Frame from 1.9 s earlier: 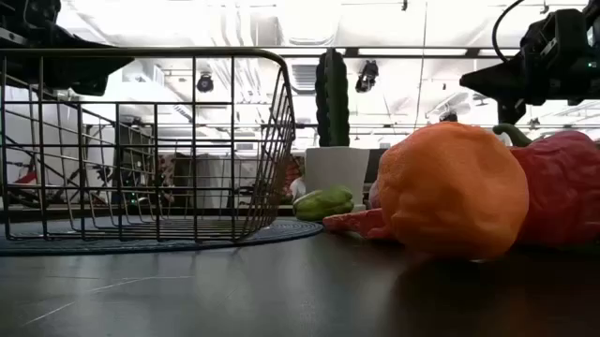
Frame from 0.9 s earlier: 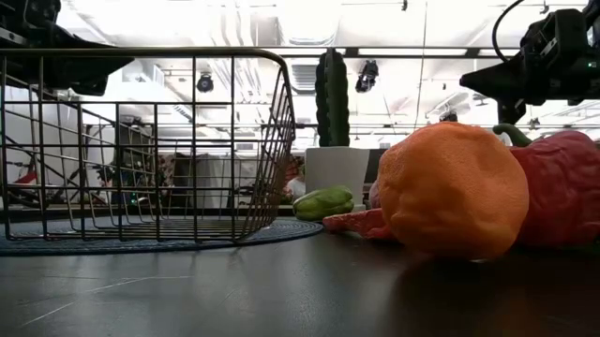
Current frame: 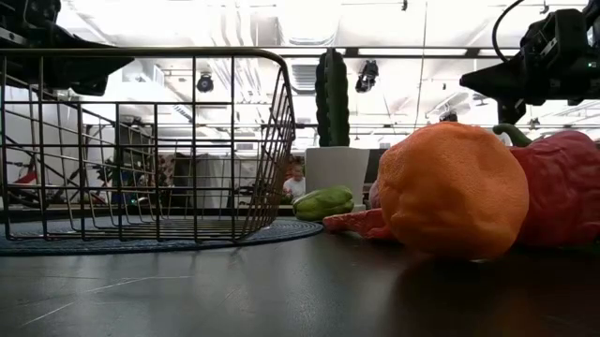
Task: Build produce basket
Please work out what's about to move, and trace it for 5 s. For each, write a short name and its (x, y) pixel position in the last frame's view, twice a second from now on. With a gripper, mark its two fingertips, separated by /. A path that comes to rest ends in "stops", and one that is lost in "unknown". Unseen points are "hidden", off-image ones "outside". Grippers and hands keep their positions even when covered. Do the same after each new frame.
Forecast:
left gripper: (134, 58)/(127, 51) (134, 58)/(127, 51) outside outside outside outside outside outside (446, 53)/(459, 43) (439, 112)/(470, 102) (420, 143)/(457, 135)
right gripper: (459, 82)/(463, 77) (459, 82)/(463, 77) (460, 74)/(464, 68) (461, 66)/(466, 59) (468, 53)/(472, 46) (497, 21)/(501, 17) (516, 2)/(519, 0) outside outside outside outside

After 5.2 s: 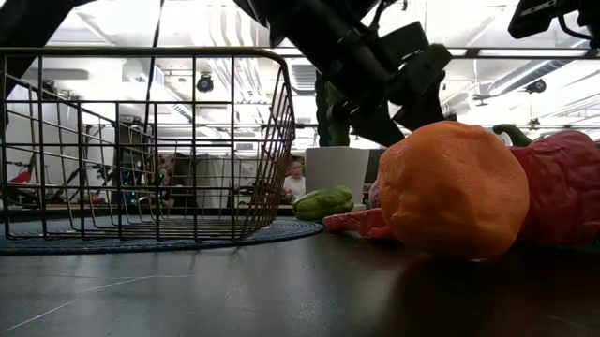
red apple: hidden hidden hidden hidden hidden hidden (420, 108) (297, 22) (213, 99) (201, 170) (193, 185)
left gripper: (414, 157)/(450, 150) (412, 166)/(448, 159) (412, 178)/(450, 172) (412, 191)/(451, 185) (414, 198)/(451, 192) (416, 170)/(452, 161) (400, 100)/(438, 84) (281, 9)/(305, 0) (195, 77)/(232, 84) (190, 146)/(223, 164) (184, 163)/(215, 182)

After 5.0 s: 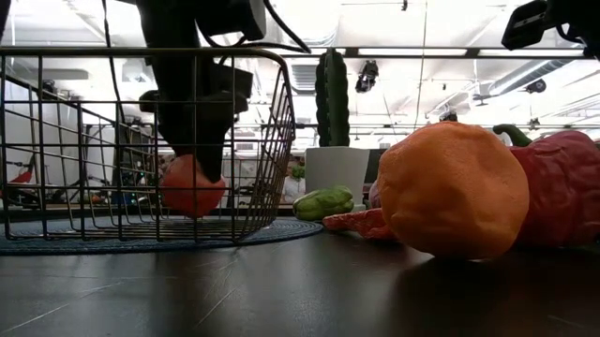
left gripper: (184, 163)/(215, 182) (195, 161)/(220, 171) (245, 107)/(266, 94) (294, 47)/(310, 16) (296, 20)/(305, 1) (275, 0)/(280, 0) (252, 0)/(253, 0) (253, 2)/(249, 0) stops
right gripper: outside outside outside outside outside (468, 30)/(480, 15) (436, 44)/(447, 22) (413, 68)/(415, 45) (404, 120)/(390, 99) (395, 152)/(382, 139) (393, 183)/(376, 177)

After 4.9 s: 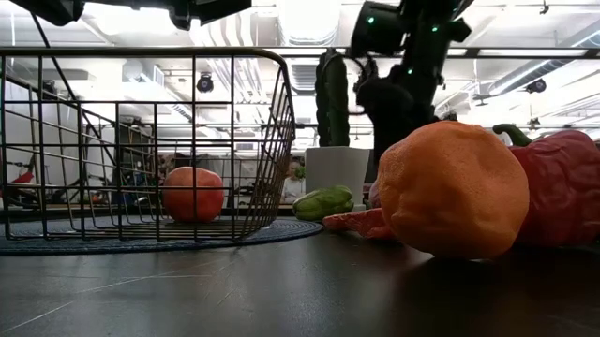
pink peach: (394, 197) (394, 197) (392, 191) (358, 74) hidden hidden hidden hidden hidden (253, 49) (218, 96)
left gripper: (251, 6)/(247, 0) (251, 6)/(247, 0) (251, 6)/(247, 0) (248, 1)/(244, 0) outside outside outside outside outside (243, 45)/(255, 24) (213, 82)/(216, 72)
right gripper: (392, 180)/(376, 174) (397, 195)/(378, 191) (396, 189)/(382, 184) (367, 64)/(364, 46) (364, 27)/(363, 12) (366, 12)/(367, 5) (371, 0)/(374, 0) (386, 1)/(390, 0) (401, 1)/(407, 0) (413, 4)/(420, 0) (413, 12)/(420, 0)

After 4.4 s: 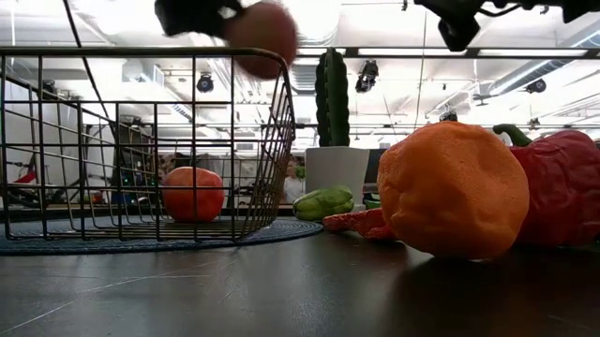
pink peach: (261, 39) (225, 87) (189, 134) (153, 182) (151, 187) stops
corn in green husk: (439, 200) (439, 200) (439, 200) (439, 200) (439, 200) (439, 200) (439, 200) (439, 200) (439, 200) (439, 163) (431, 94)
left gripper: (248, 37)/(262, 14) (219, 75)/(224, 62) (189, 112)/(186, 111) (159, 150)/(147, 159) (184, 107)/(185, 116) (204, 73)/(215, 81) outside outside outside outside outside
right gripper: (413, 2)/(420, 0) (413, 10)/(420, 0) (413, 19)/(419, 0) (412, 27)/(419, 0) (412, 66)/(415, 29) (413, 110)/(410, 71) (426, 167)/(406, 153) (435, 198)/(420, 191) (437, 203)/(428, 199) (436, 169)/(428, 162) (430, 95)/(422, 84)

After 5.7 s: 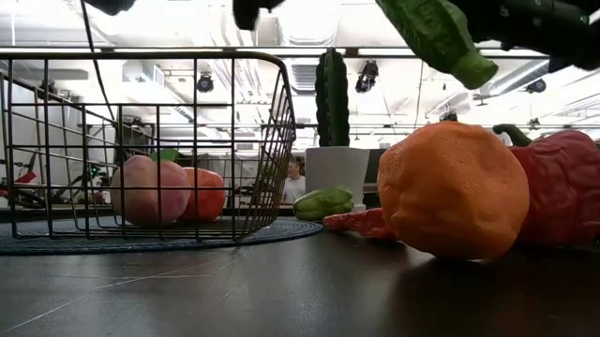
corn in green husk: (422, 19) (417, 24) (410, 30) (403, 33) (364, 23) (293, 20) (262, 51) (277, 94) (279, 109) (279, 115) (279, 116)
left gripper: outside (352, 0)/(352, 0) (365, 0)/(368, 0) (370, 0)/(375, 0) (366, 0)/(371, 0) outside (265, 22)/(288, 27) (279, 77)/(301, 81) (283, 89)/(306, 92) (285, 87)/(309, 89) (279, 86)/(302, 84)
right gripper: (386, 0)/(394, 0) (380, 0)/(388, 0) (377, 1)/(385, 0) (380, 1)/(387, 0) (393, 3)/(401, 0) (404, 15)/(414, 0) (406, 31)/(416, 0) (404, 39)/(415, 0) (404, 47)/(422, 1) (406, 53)/(435, 2) (407, 57)/(437, 3)

